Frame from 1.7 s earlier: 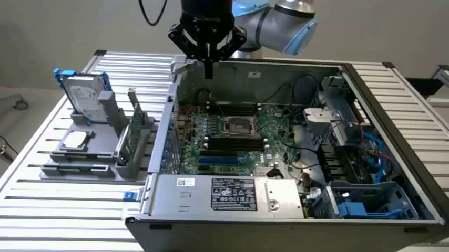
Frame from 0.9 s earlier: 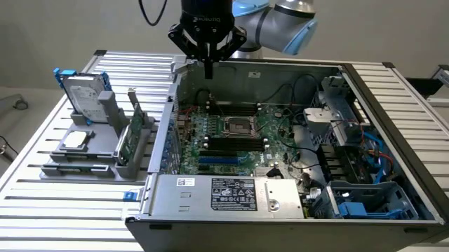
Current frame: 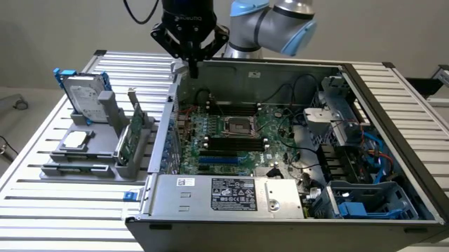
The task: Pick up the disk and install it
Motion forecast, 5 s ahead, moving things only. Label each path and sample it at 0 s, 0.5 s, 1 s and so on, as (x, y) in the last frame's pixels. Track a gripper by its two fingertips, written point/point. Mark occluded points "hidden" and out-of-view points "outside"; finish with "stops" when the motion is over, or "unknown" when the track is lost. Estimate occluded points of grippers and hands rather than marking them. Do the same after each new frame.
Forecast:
gripper: (196, 76)/(195, 76) (184, 74)/(183, 74) (172, 72)/(172, 72) (161, 71)/(161, 71) (152, 69)/(152, 69) (144, 67)/(143, 67) (136, 65)/(136, 65) (127, 64)/(127, 64) (118, 62)/(118, 62) (113, 60)/(113, 60) (108, 58)/(107, 58)

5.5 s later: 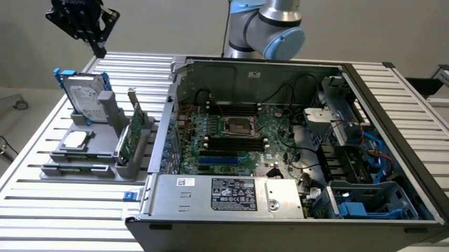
gripper: (102, 56)/(102, 56) (96, 54)/(96, 54) (90, 52)/(90, 52) (83, 50)/(83, 50) (75, 49)/(75, 49) (68, 49)/(68, 49) stops

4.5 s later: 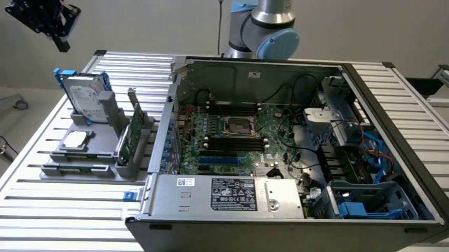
gripper: (66, 50)/(65, 50) (65, 51)/(65, 51) (65, 52)/(65, 52) (65, 54)/(65, 54) (65, 55)/(65, 55) stops

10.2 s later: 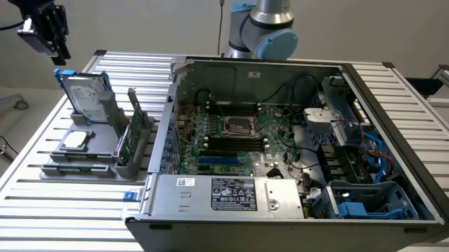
gripper: (65, 59)/(62, 64) (68, 58)/(61, 68) (70, 61)/(63, 72) (69, 64)/(63, 75) (71, 67)/(64, 78) (73, 71)/(66, 82) (75, 74)/(68, 85) (75, 75)/(69, 86) (75, 75)/(69, 86) stops

